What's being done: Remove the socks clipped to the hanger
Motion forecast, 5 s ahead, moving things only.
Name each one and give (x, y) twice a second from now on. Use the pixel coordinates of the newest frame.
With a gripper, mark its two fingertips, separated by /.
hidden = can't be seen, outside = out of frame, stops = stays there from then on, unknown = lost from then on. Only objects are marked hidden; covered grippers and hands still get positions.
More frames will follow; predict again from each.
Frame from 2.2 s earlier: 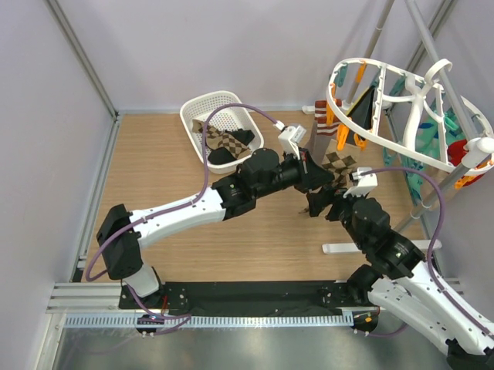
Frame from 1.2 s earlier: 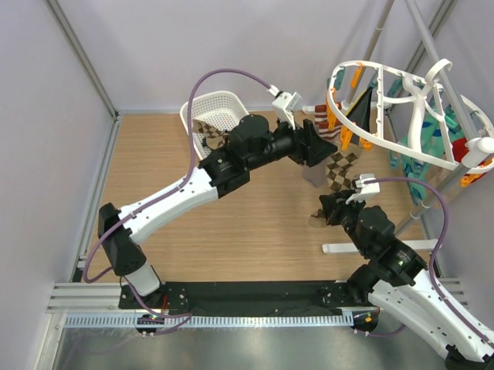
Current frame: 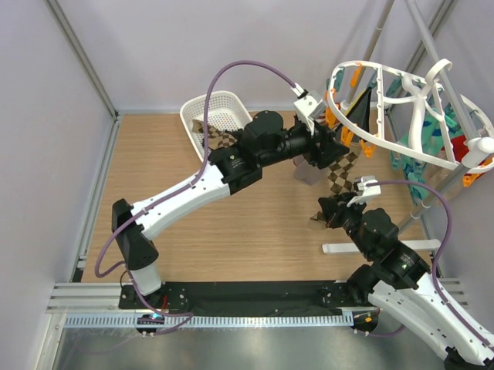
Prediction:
brown checkered sock: (337, 183) (338, 183) (339, 183) (336, 193) (327, 205) (315, 203) (300, 191) (299, 179) (290, 161) (228, 107) (227, 142)
robot's left gripper: (336, 135)/(349, 148) (345, 127)/(355, 137) (350, 129)/(357, 136) (351, 129)/(357, 134) (348, 130)/(354, 135) (291, 142)/(304, 150) (272, 172)/(281, 183) (286, 191)/(292, 202) (274, 173)/(275, 173) (236, 98)/(236, 98) (238, 133)/(251, 131)
robot's right gripper: (320, 199)/(321, 199) (321, 199)/(322, 199) (321, 199)/(322, 199) (321, 199)/(322, 199) (320, 200)/(321, 199) (308, 200)/(309, 200) (290, 184)/(291, 184) (289, 178)/(290, 178) (291, 181)/(309, 178) (307, 188)/(329, 185) (324, 179)/(349, 181)

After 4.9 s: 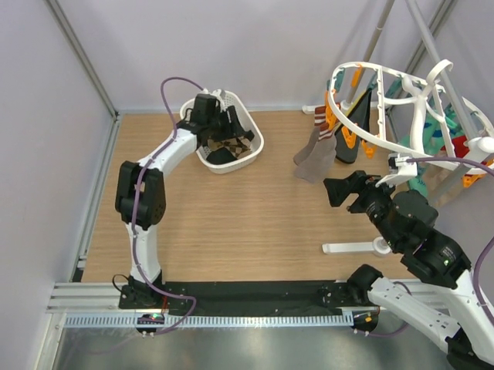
grey sock with striped cuff: (320, 153) (320, 154) (320, 152) (321, 150) (321, 153) (321, 155) (321, 156) (321, 156) (310, 192) (300, 183) (292, 182)
robot's left gripper: (234, 136)/(246, 133) (269, 105)/(281, 109) (271, 109)/(282, 112) (283, 109)/(295, 114) (309, 107)/(320, 117) (324, 105)/(333, 117) (330, 106)/(336, 116) (336, 110)/(339, 114) (332, 108)/(337, 115) (274, 139)/(284, 147) (276, 165)/(281, 175)
robot's right gripper: (325, 179)/(350, 180) (304, 175)/(329, 179) (304, 176)/(332, 182) (311, 172)/(315, 173) (309, 175)/(309, 175) (310, 180)/(310, 180) (311, 183)/(311, 183) (311, 183)/(311, 183) (310, 186)/(310, 186) (299, 182)/(299, 182) (283, 169)/(283, 169)

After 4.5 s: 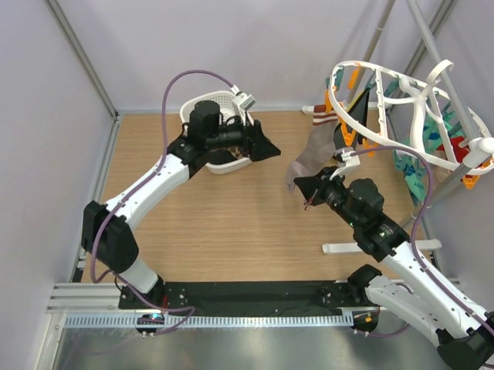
grey sock with striped cuff: (299, 182) (291, 182) (284, 181) (276, 154) (237, 112) (209, 127) hidden (205, 126) stops
robot's left gripper: (272, 143)/(281, 152) (275, 165)/(280, 176) (279, 169)/(282, 176) (270, 148)/(270, 148) (231, 110)/(244, 108) (228, 114)/(244, 113) (282, 101)/(295, 106) (314, 111)/(327, 120) (325, 116)/(325, 116) (331, 122)/(331, 123) (328, 123)/(333, 124)
robot's right gripper: (297, 179)/(297, 179) (283, 169)/(283, 169) (281, 169)/(282, 169) (278, 171)/(295, 166) (286, 175)/(305, 171) (282, 180)/(308, 182) (294, 171)/(322, 177) (298, 174)/(326, 179) (300, 176)/(329, 180) (310, 158)/(338, 166) (322, 156)/(322, 156)

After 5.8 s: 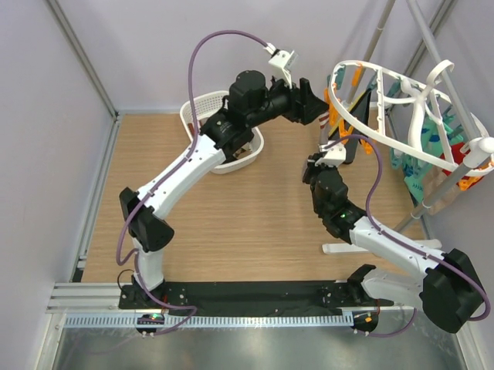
second grey sock with striped cuff: (318, 146) (318, 146) (318, 148) (315, 159) (311, 170) (308, 181) (281, 166) (253, 150) (227, 135) (231, 136) (232, 136)
robot's left gripper: (313, 98)/(328, 105) (314, 95)/(328, 101) (323, 99)/(337, 107) (327, 102)/(341, 108) (333, 99)/(340, 102) (330, 98)/(341, 102) (255, 117)/(277, 116) (168, 120)/(194, 111) (171, 142)/(197, 134) (190, 153)/(213, 150) (233, 155)/(252, 159)
robot's right gripper: (312, 157)/(312, 157) (310, 158)/(311, 158) (310, 159)/(310, 159) (310, 161)/(310, 161) (310, 163)/(310, 163) (308, 166)/(308, 166) (274, 180)/(274, 180) (215, 130)/(215, 130) (221, 142)/(243, 136) (228, 163)/(257, 152) (290, 130)/(324, 122)

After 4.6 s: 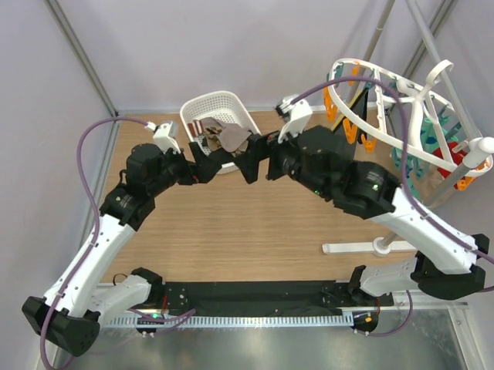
white clip hanger: (410, 115) (410, 115) (410, 115) (407, 111) (404, 108) (396, 99) (397, 102) (398, 105) (399, 110) stops
robot's left gripper: (199, 165)/(220, 164) (249, 148)/(268, 156) (294, 131)/(310, 138) (320, 118)/(337, 117) (345, 112)/(359, 108) (322, 79)/(327, 76) (312, 80)/(323, 73) (307, 112)/(334, 109) (343, 162)/(372, 164) (361, 167)/(393, 170) (371, 136)/(401, 132)
robot's right gripper: (237, 158)/(266, 146) (308, 126)/(344, 120) (354, 132)/(391, 130) (412, 141)/(441, 138) (414, 150)/(440, 144) (404, 156)/(432, 149) (407, 156)/(436, 150) (406, 161)/(437, 157) (408, 164)/(438, 160) (430, 167)/(458, 164) (430, 169)/(457, 166)

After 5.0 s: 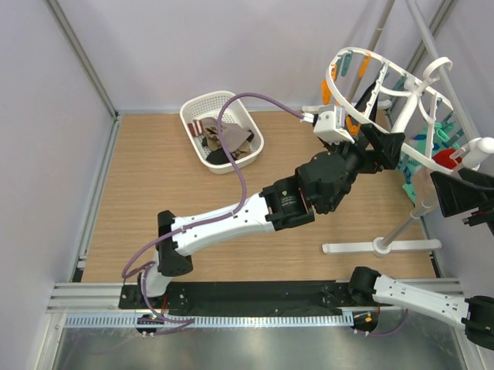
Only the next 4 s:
white clip hanger: (401, 111) (399, 105) (397, 100) (397, 99) (398, 98) (399, 97) (401, 94) stops
robot's left gripper: (371, 136)/(401, 132) (362, 121)/(371, 119) (327, 89)/(337, 85) (297, 80)/(319, 70) (331, 148)/(364, 150) (353, 154)/(387, 155) (358, 138)/(378, 136) (337, 107)/(342, 106) (299, 79)/(323, 69)

